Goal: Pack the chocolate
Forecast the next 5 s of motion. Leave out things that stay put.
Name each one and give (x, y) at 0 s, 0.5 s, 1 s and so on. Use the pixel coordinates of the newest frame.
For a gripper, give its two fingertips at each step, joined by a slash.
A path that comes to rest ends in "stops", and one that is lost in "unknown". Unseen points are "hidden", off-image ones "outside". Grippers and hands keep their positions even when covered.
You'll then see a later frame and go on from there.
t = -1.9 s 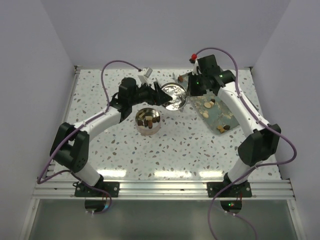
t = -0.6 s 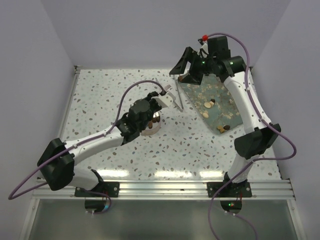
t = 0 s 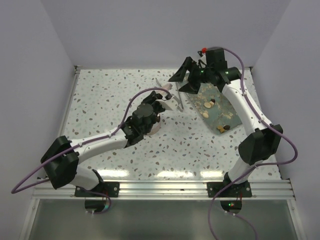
round pink tin lid: (163, 94) (167, 92) (168, 91) (170, 91) (172, 82) (177, 70) (171, 72) (163, 80) (156, 90) (155, 100) (155, 105)
robot's left gripper: (155, 91)/(156, 93) (161, 91)/(163, 93) (164, 88)/(165, 90) (157, 86)/(170, 97) (148, 97)/(162, 108) (143, 106)/(160, 115) (137, 98)/(145, 92) (148, 93)/(147, 86) (149, 93)/(147, 85) (148, 104)/(149, 96) (147, 108)/(148, 104)
robot's right gripper: (170, 80)/(179, 89) (169, 79)/(178, 88) (172, 88)/(176, 92) (172, 90)/(172, 90) (173, 78)/(173, 79) (178, 67)/(179, 67) (173, 78)/(173, 78) (169, 75)/(169, 75) (163, 91)/(163, 92) (162, 102)/(163, 102) (163, 105)/(163, 106)

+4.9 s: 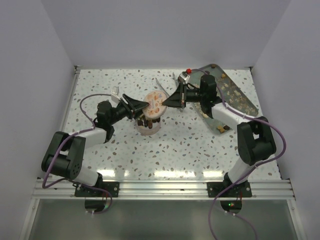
round pink tin lid: (155, 104) (154, 108) (153, 111) (152, 114) (152, 116) (151, 118) (150, 118) (150, 120) (150, 120) (150, 118) (150, 116)
robot's left gripper: (147, 108)/(149, 103) (146, 107)/(147, 105) (145, 115)/(147, 112) (142, 117)/(147, 114) (139, 120)/(145, 118) (138, 113)/(146, 111) (132, 117)/(144, 114) (135, 118)/(147, 115) stops
robot's right gripper: (163, 105)/(163, 105) (164, 108)/(164, 109) (163, 114)/(163, 115) (161, 116)/(162, 117) (161, 119)/(162, 120) (161, 119)/(162, 120) (160, 119)/(161, 121) (160, 122)/(161, 123) (159, 121)/(161, 123) (159, 119)/(160, 121) (159, 116)/(160, 118)

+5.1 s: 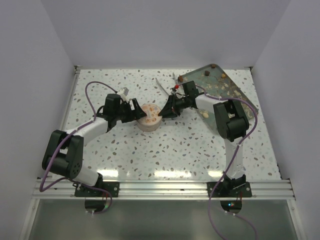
robot's right gripper: (159, 116)/(160, 118) (158, 115)/(160, 117) (158, 115)/(160, 117) (158, 115)/(161, 117) (158, 115)/(161, 117) (158, 115)/(162, 117) (158, 112)/(165, 114) (158, 102)/(166, 104) (159, 107)/(168, 108) stops

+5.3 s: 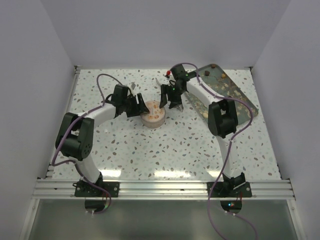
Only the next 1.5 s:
robot's left gripper: (140, 114)/(149, 112) (138, 114)/(150, 111) (125, 102)/(139, 99) (99, 95)/(114, 89)
robot's right gripper: (161, 108)/(169, 109) (160, 108)/(169, 109) (161, 99)/(172, 100) (205, 106)/(217, 111)

